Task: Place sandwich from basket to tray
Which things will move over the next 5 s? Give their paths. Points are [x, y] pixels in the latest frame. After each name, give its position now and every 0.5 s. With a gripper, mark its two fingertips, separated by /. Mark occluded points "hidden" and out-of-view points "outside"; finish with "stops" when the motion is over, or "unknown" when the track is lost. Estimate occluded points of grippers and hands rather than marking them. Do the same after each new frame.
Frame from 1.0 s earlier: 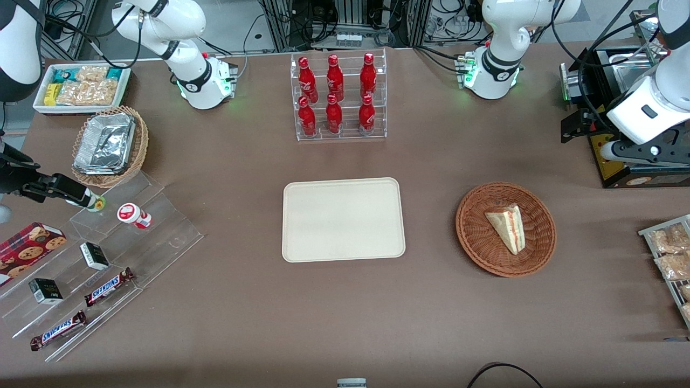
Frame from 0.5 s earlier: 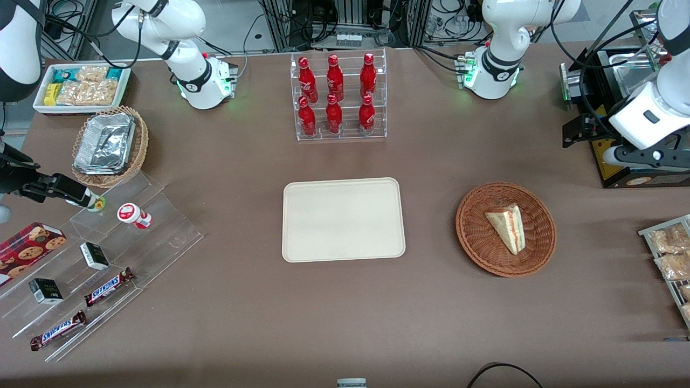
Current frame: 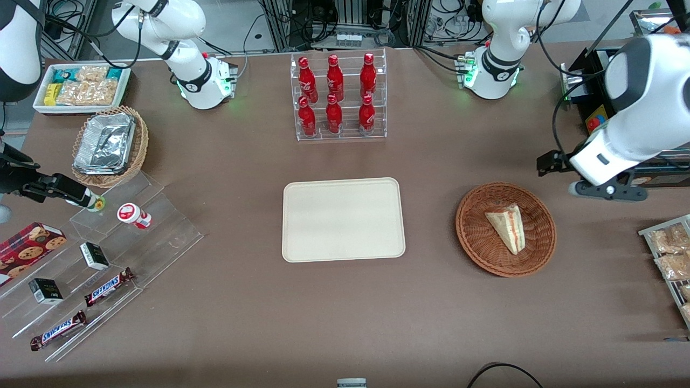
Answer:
triangular sandwich: [508, 227] [508, 227] [508, 227] [508, 227] [508, 227] [508, 227] [509, 226] [512, 224] [486, 223] [442, 221] [392, 219]
gripper: [542, 173]/[580, 177] [524, 189]/[558, 193] [518, 202]/[549, 197] [511, 215]/[536, 201] [505, 219]/[529, 204] [498, 225]/[521, 211] [500, 223]/[514, 215] [509, 215]/[514, 212] [490, 212]/[495, 210] [442, 207]/[447, 206] [389, 205]/[394, 204]

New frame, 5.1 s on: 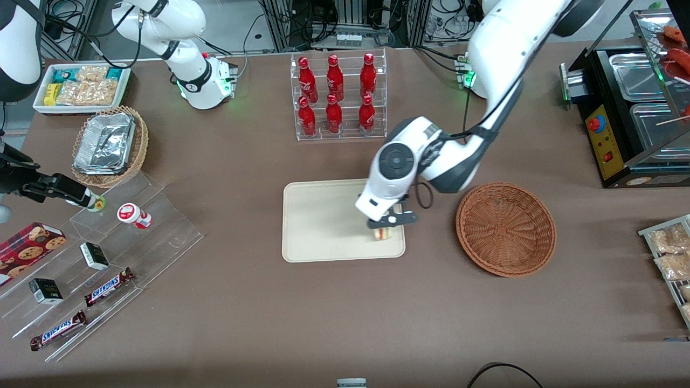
triangular sandwich: [381, 219] [353, 219] [346, 220] stops
gripper: [379, 204]/[384, 204] [349, 206]/[354, 205] [343, 208]/[348, 208] [340, 207]/[345, 206] [331, 211]/[350, 207] [327, 209]/[357, 202] [361, 223]/[394, 214] [416, 225]/[452, 221] [458, 213]/[495, 211] [504, 193]/[543, 193] [545, 163]/[586, 163]

